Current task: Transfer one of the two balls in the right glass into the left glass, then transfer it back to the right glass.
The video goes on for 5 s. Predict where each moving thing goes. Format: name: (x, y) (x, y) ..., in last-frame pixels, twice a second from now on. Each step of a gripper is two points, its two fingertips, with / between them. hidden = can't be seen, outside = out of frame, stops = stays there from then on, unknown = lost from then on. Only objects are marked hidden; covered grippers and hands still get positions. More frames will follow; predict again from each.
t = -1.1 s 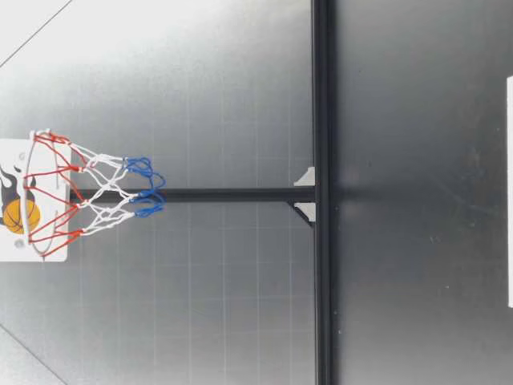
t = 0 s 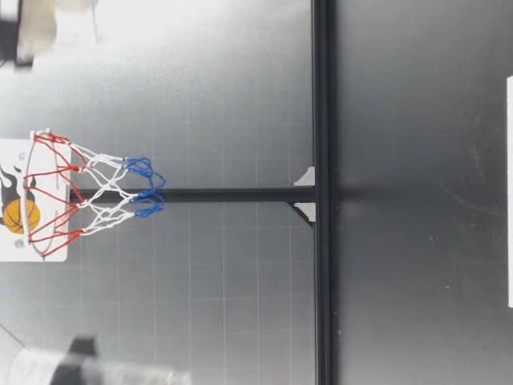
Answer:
clear plastic glass: (44, 10) (47, 109) (40, 167) (27, 190) (22, 197) (20, 197) (20, 200) (20, 201) (20, 201) (20, 201) (29, 160)
clear plastic glass: (96, 377) (144, 298) (156, 242) (152, 218) (150, 212) (148, 212) (147, 212) (147, 212) (147, 212) (147, 212) (118, 238)
white ball: (34, 29) (33, 118) (29, 167) (18, 189) (11, 192) (6, 193) (4, 196) (4, 195) (4, 193) (59, 195) (86, 243)
white ball: (68, 2) (71, 93) (64, 149) (50, 172) (42, 178) (36, 183) hidden hidden hidden hidden (61, 135)
white ball: hidden (191, 301) (205, 240) (202, 215) (200, 208) (199, 208) (199, 208) (199, 208) (199, 208) (199, 208) (169, 232)
right gripper: (6, 61)/(24, 66) (31, 172)/(30, 164) (37, 230)/(36, 217) (26, 252)/(31, 237) (23, 255)/(30, 239) (33, 257)/(37, 241) (43, 259)/(47, 243) (40, 260)/(46, 244) (36, 259)/(43, 243) (42, 254)/(47, 240) (27, 223)/(29, 212)
left gripper: (71, 363)/(84, 338) (126, 239)/(132, 232) (143, 172)/(146, 176) (140, 144)/(144, 157) (138, 136)/(142, 151) (137, 136)/(141, 151) (136, 136)/(140, 151) (135, 136)/(140, 151) (135, 136)/(140, 151) (135, 136)/(140, 151) (103, 167)/(108, 168)

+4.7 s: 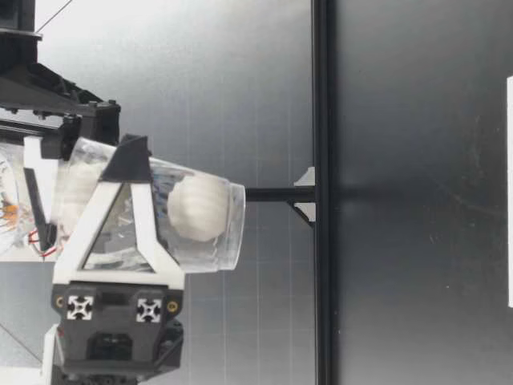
clear plastic glass: (20, 201) (34, 138) (58, 44) (74, 92) (91, 140) (101, 168) (100, 182) (100, 188) (102, 189) (105, 189) (114, 183)
clear plastic glass: (147, 212) (103, 253) (40, 330) (32, 288) (23, 246) (17, 224) (13, 219) (14, 218) (14, 218) (14, 218) (29, 227)
white ball: (90, 197) (84, 269) (4, 353) (4, 304) (4, 256) hidden hidden (2, 225) (2, 225) (2, 223) (63, 214)
white ball: hidden (61, 135) (91, 28) (113, 83) (135, 137) (148, 158) (150, 174) (151, 187) (154, 183) (156, 188) (165, 175)
white ball: (199, 209) (152, 245) (66, 322) (58, 290) (51, 257) hidden hidden hidden hidden hidden hidden
right gripper: (46, 252)/(50, 239) (16, 207)/(18, 197) (21, 110)/(51, 104) (33, 160)/(71, 154) (45, 211)/(90, 205) (55, 241)/(103, 233) (58, 256)/(104, 243) (61, 263)/(105, 249) (64, 264)/(106, 249) (68, 264)/(110, 248) (84, 258)/(120, 244)
left gripper: (135, 136)/(140, 151) (84, 184)/(90, 178) (13, 273)/(19, 269) (18, 243)/(25, 239) (24, 213)/(31, 209) (26, 193)/(33, 193) (23, 185)/(30, 188) (27, 175)/(33, 180) (29, 172)/(35, 178) (28, 172)/(35, 178) (31, 187)/(38, 187)

